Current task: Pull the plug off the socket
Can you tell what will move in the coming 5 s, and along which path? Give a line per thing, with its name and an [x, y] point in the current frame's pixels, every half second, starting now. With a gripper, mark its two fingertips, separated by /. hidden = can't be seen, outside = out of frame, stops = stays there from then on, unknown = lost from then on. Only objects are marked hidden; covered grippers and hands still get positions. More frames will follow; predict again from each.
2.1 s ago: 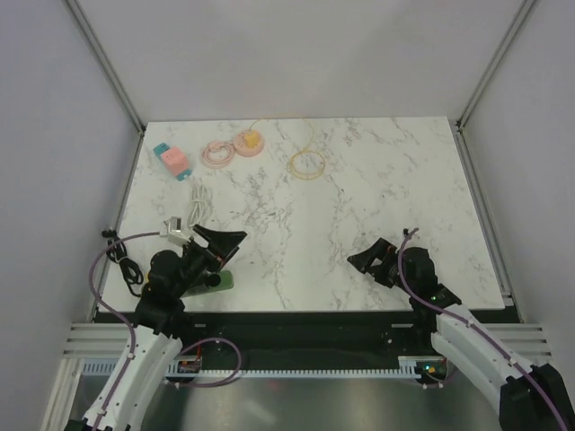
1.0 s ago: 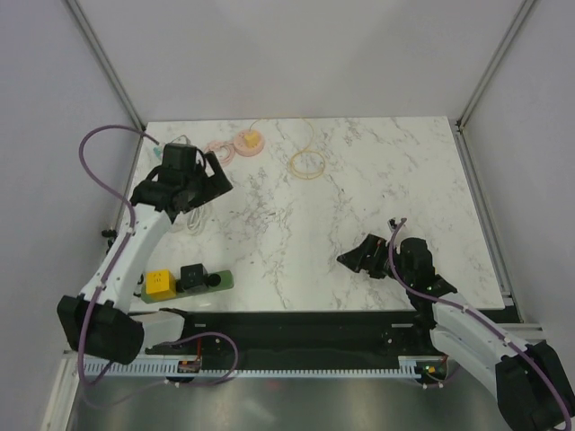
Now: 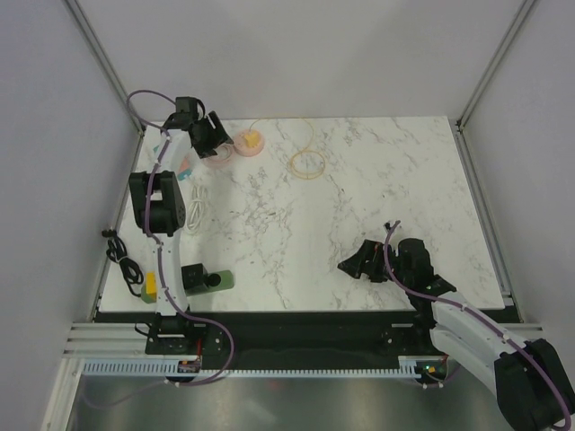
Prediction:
round pink socket with cord: [249, 144] [249, 144] [250, 145] [254, 162] [295, 213] [308, 241] stops
yellow plug with cable: [252, 138] [252, 138] [253, 139] [257, 156] [300, 207] [314, 236] [314, 235] [314, 236] hidden hidden hidden
robot's left gripper: [218, 153]/[233, 143] [228, 158]/[241, 148] [234, 164]/[239, 159] [257, 185]/[258, 184] [297, 246]/[298, 246] [299, 258]/[313, 256] [305, 241]/[305, 241] stops
robot's right gripper: [338, 266]/[356, 267] [338, 264]/[356, 265] [336, 262]/[353, 265] [335, 262]/[352, 265] [336, 261]/[354, 264] [334, 255]/[354, 254] [322, 250]/[351, 249] [311, 241]/[341, 239] [309, 237]/[326, 237] [307, 236]/[323, 236] [305, 235]/[320, 235]

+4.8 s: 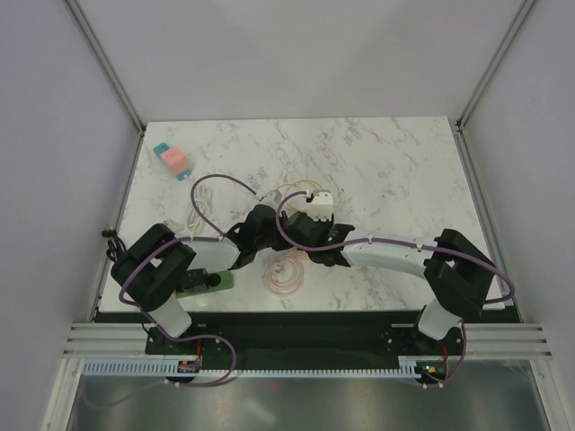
round pink socket with cord: [306, 243] [306, 243] [306, 243] [306, 243] hidden hidden hidden hidden [317, 242] [326, 244] [322, 242]
robot's left gripper: [303, 238]/[303, 238] [302, 236]/[302, 236] [302, 236]/[302, 236] [302, 235]/[302, 235] [301, 233]/[301, 233] [308, 240]/[308, 240] [313, 235]/[313, 235] [314, 235]/[314, 235] [318, 235]/[318, 235] [299, 250]/[314, 251] [307, 252]/[320, 255]
robot's right gripper: [305, 236]/[320, 236] [309, 231]/[322, 232] [309, 232]/[319, 232] [309, 232]/[319, 232] [310, 231]/[320, 230] [309, 232]/[319, 232] [314, 230]/[324, 229] [317, 229]/[327, 229] [320, 229]/[330, 229] [332, 233]/[342, 233] [328, 233]/[338, 232]

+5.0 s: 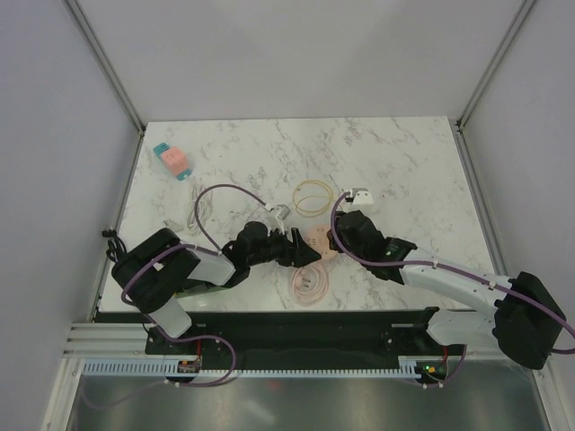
robot's left gripper: [307, 252]/[320, 255] [307, 247]/[309, 247] [312, 241]/[317, 240] [309, 244]/[319, 242] [293, 248]/[308, 248] [283, 244]/[300, 243] [285, 245]/[301, 245] [285, 246]/[301, 246] [290, 248]/[307, 249] [285, 251]/[305, 255] [253, 263]/[273, 263]
robot's right gripper: [328, 233]/[337, 232] [323, 241]/[331, 240] [327, 233]/[337, 232] [334, 194]/[344, 194] [376, 168]/[385, 170] [407, 152]/[416, 152] [395, 170]/[402, 168] [384, 171]/[398, 167] [370, 179]/[394, 171] [365, 193]/[393, 188] [306, 247]/[333, 238]

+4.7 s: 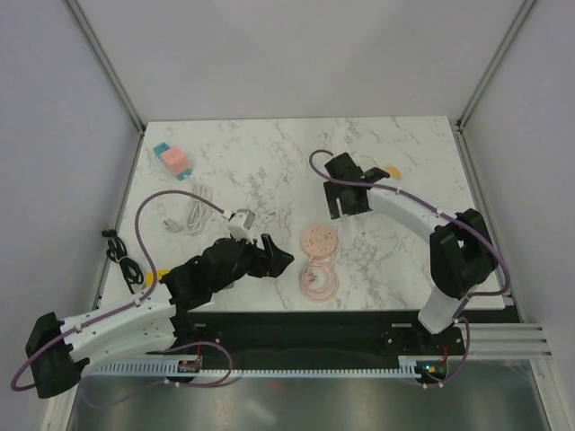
round pink socket with cord: [319, 242] [319, 242] [319, 242] [349, 234] [382, 225] [383, 225] hidden [383, 225] hidden [383, 225] [383, 225]
teal power strip with white cord: [172, 162] [172, 162] [172, 162] [172, 162] [172, 162] [172, 162] [172, 162] [172, 162] [182, 166] [205, 177] [230, 183]
pink cube plug: [174, 160] [174, 160] [174, 160] [174, 160] [174, 160] [174, 160] [174, 160] [174, 160] [185, 163] [211, 172] hidden
robot's left gripper: [271, 253]/[292, 256] [248, 266]/[267, 265] [244, 268]/[264, 267] [242, 268]/[262, 267] [233, 259]/[259, 255] [204, 221]/[233, 208] [186, 215]/[211, 200] [191, 205]/[211, 195] [211, 204]/[214, 203] [247, 212]/[247, 212] [261, 225]/[285, 216]
robot's right gripper: [340, 214]/[369, 208] [301, 261]/[326, 254] [300, 264]/[314, 263] [325, 250]/[325, 250] [364, 238]/[364, 238] [342, 232]/[371, 230] [317, 220]/[346, 216] [305, 218]/[332, 212] [278, 210]/[302, 205] [277, 220]/[299, 215] [289, 215]/[314, 209]

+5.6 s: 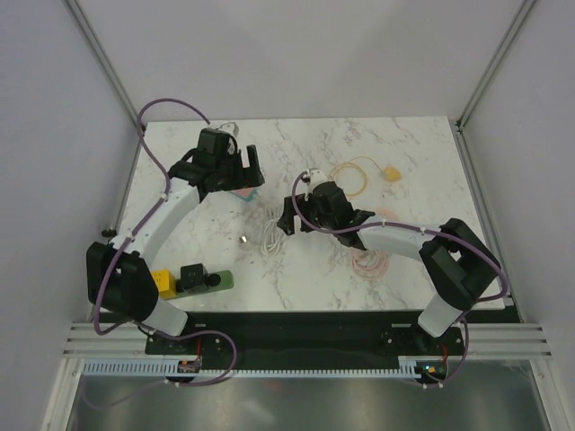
teal power strip with white cord: [236, 188] [236, 187] [232, 186] [234, 186] [236, 187] [240, 188] [245, 193] [246, 196] [246, 196] [243, 198] [241, 200]
pink cube plug: [242, 184] [241, 184] [240, 182] [242, 182] [243, 182] [248, 184] [256, 188] [257, 192] [256, 192] [253, 195] [249, 197]
robot's left gripper: [236, 185]/[263, 181] [228, 185]/[255, 190] [222, 185]/[244, 186] [226, 179]/[250, 180] [229, 176]/[253, 177] [247, 183]/[265, 187] [249, 187]/[268, 191] [250, 192]/[268, 196] stops
robot's right gripper: [278, 224]/[301, 216] [276, 227]/[299, 218] [274, 231]/[296, 222] [255, 223]/[277, 212] [256, 227]/[277, 216] [261, 228]/[284, 217] [281, 217]/[295, 213] [275, 206]/[284, 204] [270, 208]/[277, 206] [273, 202]/[273, 202] [269, 205]/[269, 205]

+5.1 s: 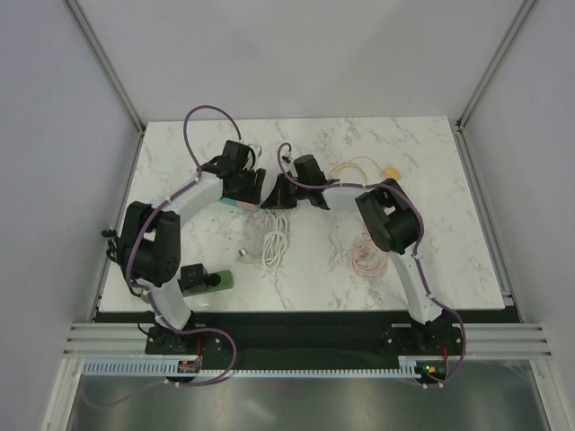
teal power strip with white cord: [240, 200] [238, 202] [237, 203] [245, 203] [257, 199] [265, 198] [267, 200] [270, 203] [266, 210] [263, 212] [261, 212]
pink cube plug: [248, 198] [246, 199] [248, 201] [254, 200] [264, 195] [270, 193] [273, 195] [276, 200] [274, 207] [269, 208] [265, 206]
robot's left gripper: [241, 196]/[259, 200] [238, 199]/[256, 201] [241, 198]/[259, 202] [246, 197]/[265, 203] [257, 194]/[274, 202] [263, 191]/[279, 201] [265, 193]/[281, 203] [268, 200]/[284, 210] [266, 204]/[281, 214] [261, 201]/[277, 211] [257, 197]/[274, 207]
robot's right gripper: [265, 208]/[265, 208] [263, 210]/[263, 210] [264, 209]/[264, 209] [269, 210]/[269, 210] [277, 205]/[286, 209] [293, 196]/[307, 201] [282, 179]/[297, 184] [265, 190]/[276, 194] [263, 201]/[264, 202] [259, 204]/[261, 204] [257, 202]/[260, 202]

